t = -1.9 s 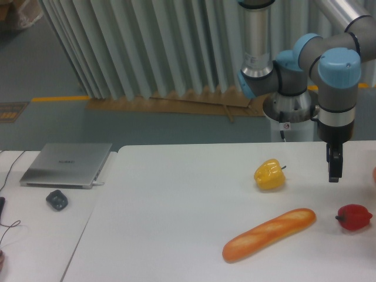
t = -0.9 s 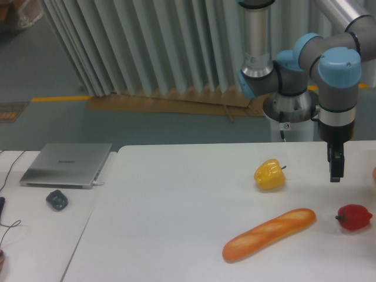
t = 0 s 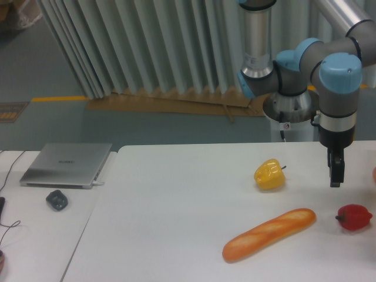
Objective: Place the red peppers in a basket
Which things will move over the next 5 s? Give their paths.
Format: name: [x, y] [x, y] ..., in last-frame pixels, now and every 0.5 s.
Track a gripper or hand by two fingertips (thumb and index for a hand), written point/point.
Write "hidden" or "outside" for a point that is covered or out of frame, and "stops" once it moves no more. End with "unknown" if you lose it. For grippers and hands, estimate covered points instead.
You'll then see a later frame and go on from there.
gripper: [333, 185]/[330, 159] [341, 191]/[333, 165] [369, 198]/[350, 173] outside/[369, 177] [370, 207]/[347, 184] [364, 214]/[344, 189] [369, 224]/[349, 198] [366, 225]/[348, 199] [362, 227]/[346, 200] [359, 227]/[344, 200] [358, 231]/[344, 203]

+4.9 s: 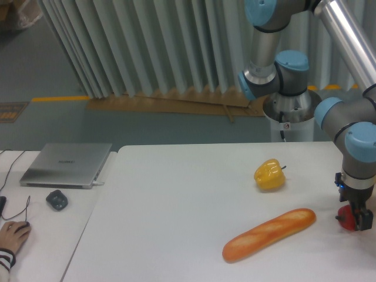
red bell pepper: [354, 217] [354, 216] [354, 215] [356, 201] [362, 189] [375, 180] hidden hidden hidden hidden hidden
black wired computer mouse: [18, 232] [19, 231] [19, 231] [19, 231] [19, 231] [18, 230] [12, 232] [6, 233] [13, 229] stops
human hand: [6, 224]/[23, 222] [7, 223]/[25, 221] [7, 223]/[25, 221] [7, 223]/[25, 221] [7, 223]/[24, 221] [7, 223]/[23, 220] [4, 225]/[17, 222] [1, 226]/[10, 224] [2, 223]/[18, 220] stops
gripper: [359, 229]/[344, 202] [356, 228]/[345, 208] [355, 225]/[347, 210] [357, 212]/[349, 197] [359, 200]/[353, 184] outside outside outside outside outside outside

